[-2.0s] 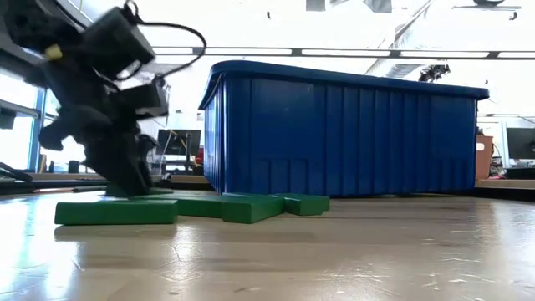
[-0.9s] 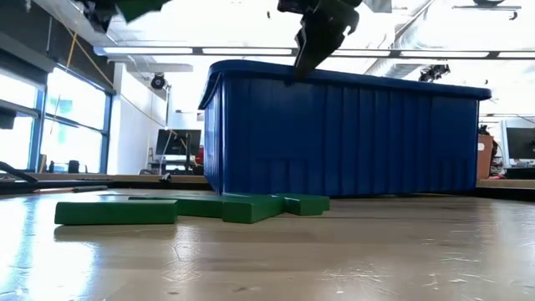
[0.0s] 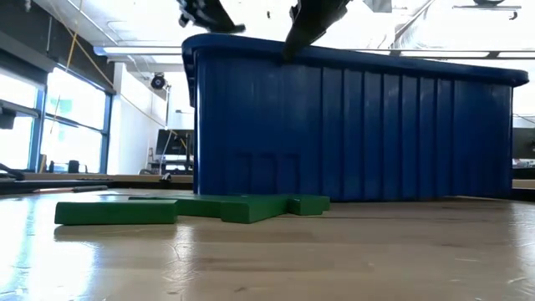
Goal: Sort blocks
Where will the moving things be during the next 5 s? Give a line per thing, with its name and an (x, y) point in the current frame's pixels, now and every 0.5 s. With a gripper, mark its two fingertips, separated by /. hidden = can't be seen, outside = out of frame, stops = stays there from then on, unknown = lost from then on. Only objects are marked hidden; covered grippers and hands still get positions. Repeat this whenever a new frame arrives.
blue plastic bin: (351, 122) (351, 122) (346, 123) (335, 126) (331, 127) stops
green rectangular block: (116, 212) (116, 212) (116, 212) (116, 212) (116, 212) (116, 212) (116, 212) (113, 214) (96, 217) (77, 219) (81, 220)
left gripper: (231, 33)/(244, 28) (233, 84)/(243, 82) (245, 140)/(255, 138) (239, 150)/(256, 148) (237, 92)/(255, 89) (179, 31)/(199, 19) (97, 94)/(130, 91) (74, 173)/(115, 176) (67, 195)/(108, 195) (38, 195)/(86, 194) (13, 217)/(74, 206)

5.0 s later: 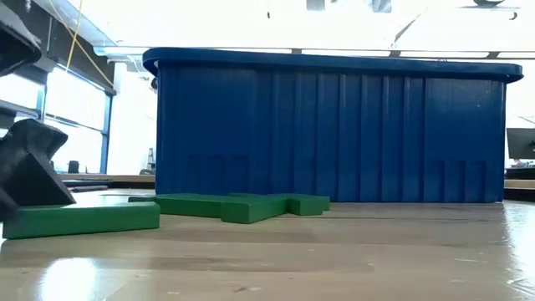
green rectangular block: (81, 220) (84, 218) (71, 180) hidden hidden hidden hidden hidden hidden hidden hidden
left gripper: (13, 217)/(74, 206) (43, 224)/(74, 207) (30, 186)/(42, 174) (167, 86)/(183, 82) (234, 79)/(246, 77) (238, 134)/(248, 131) (230, 157)/(241, 155) (221, 165)/(239, 163) (229, 105)/(248, 102) (178, 36)/(205, 30) (89, 70)/(118, 69)

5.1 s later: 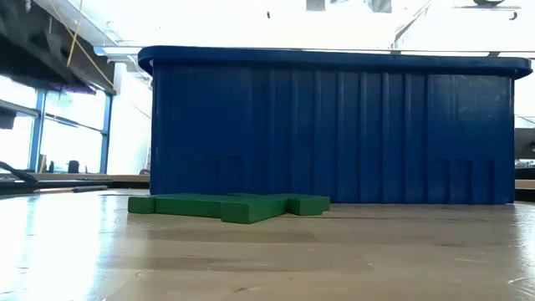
green rectangular block: (164, 203) (164, 203) (166, 203) (168, 203) (146, 203) (109, 203) (72, 202) (25, 201) (25, 201) (10, 201) hidden
green rectangular block: (199, 207) (199, 207) (199, 207) (199, 207) (193, 207) (184, 208) (175, 208) stops
left gripper: (71, 90)/(99, 90) (125, 182)/(134, 174) (145, 196)/(154, 186) (128, 212)/(135, 201) (84, 201)/(94, 193) (79, 198)/(90, 191) (75, 195)/(85, 188) (52, 179)/(63, 174) (38, 191)/(64, 186) (53, 207)/(43, 194) outside

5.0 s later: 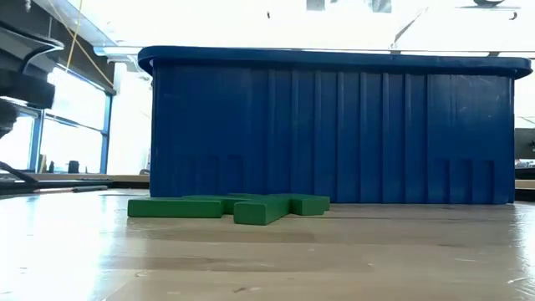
left gripper: outside outside outside outside (61, 42)/(88, 51) (233, 21)/(239, 17) (246, 100)/(256, 98) (249, 151)/(259, 148) (253, 152)/(263, 150) (244, 163)/(257, 160) (234, 173)/(251, 170)

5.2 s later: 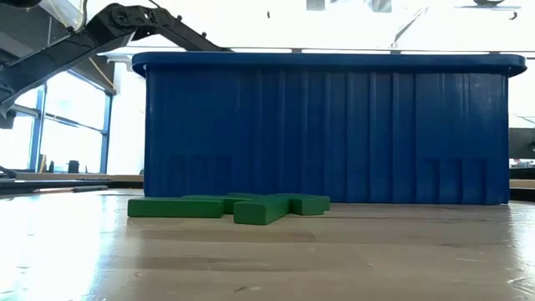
blue plastic bin: (327, 127) (327, 127) (327, 127) (327, 127) (327, 127) (327, 127) (327, 127) (327, 127) (327, 127) (333, 127) (347, 127)
green rectangular block: (175, 208) (175, 208) (175, 208) (175, 208) (175, 208) (175, 208) (140, 79) (120, 2) hidden hidden hidden
left gripper: (230, 177)/(248, 174) outside outside (43, 82)/(82, 80) (89, 201)/(130, 193) (137, 218)/(166, 203) (123, 87)/(141, 80) (115, 8)/(127, 6) outside (240, 96)/(250, 93) (244, 126)/(254, 124)

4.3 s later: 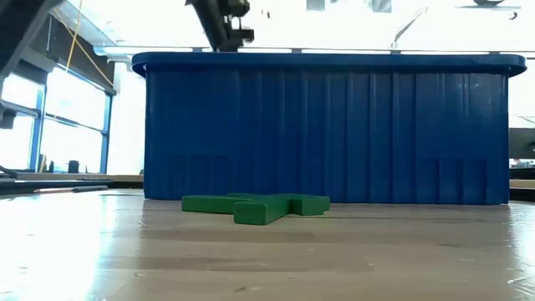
blue plastic bin: (327, 127) (341, 127) (356, 126) (355, 126) (350, 126) (346, 126) stops
left gripper: (238, 84)/(248, 81) (242, 114)/(252, 112) (246, 144)/(256, 142) (241, 156)/(254, 153) (235, 162)/(251, 159) (231, 162)/(249, 159) (239, 107)/(253, 103) (199, 38)/(211, 29) (143, 69)/(162, 59) (176, 181)/(202, 179) (189, 205)/(215, 194)

